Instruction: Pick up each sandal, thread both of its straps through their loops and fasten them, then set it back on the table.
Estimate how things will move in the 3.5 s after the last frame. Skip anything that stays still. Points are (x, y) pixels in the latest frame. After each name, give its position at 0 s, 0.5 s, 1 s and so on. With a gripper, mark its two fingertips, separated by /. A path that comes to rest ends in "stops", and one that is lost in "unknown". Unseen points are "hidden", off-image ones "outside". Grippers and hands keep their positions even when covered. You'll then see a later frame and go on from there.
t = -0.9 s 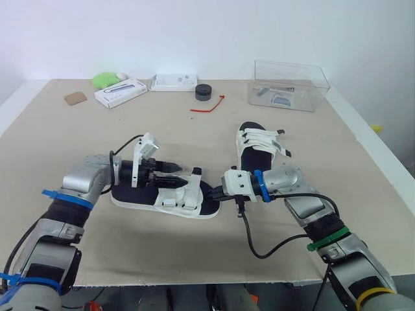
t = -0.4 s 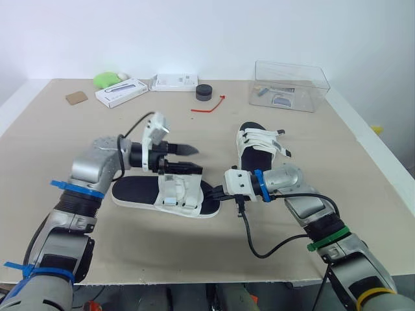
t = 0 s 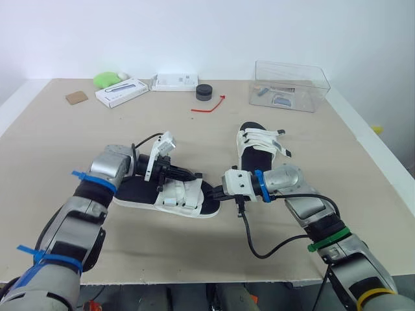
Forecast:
white and black sandal: (166, 196) (166, 196) (174, 195) (168, 182) (162, 170) (155, 159) (141, 154) (127, 150)
left gripper: (195, 175)/(196, 178) (164, 155)/(163, 157) (161, 166)/(163, 186) (157, 160)/(159, 177) (153, 154)/(155, 169) (148, 149)/(149, 161) (135, 143)/(138, 153) (122, 138)/(127, 146)
right gripper: (207, 192)/(208, 198) (208, 193)/(209, 199) (231, 177)/(230, 210) (231, 170)/(227, 202) (231, 163)/(225, 194) (231, 156)/(222, 187) (227, 155)/(219, 184) (223, 153)/(215, 181)

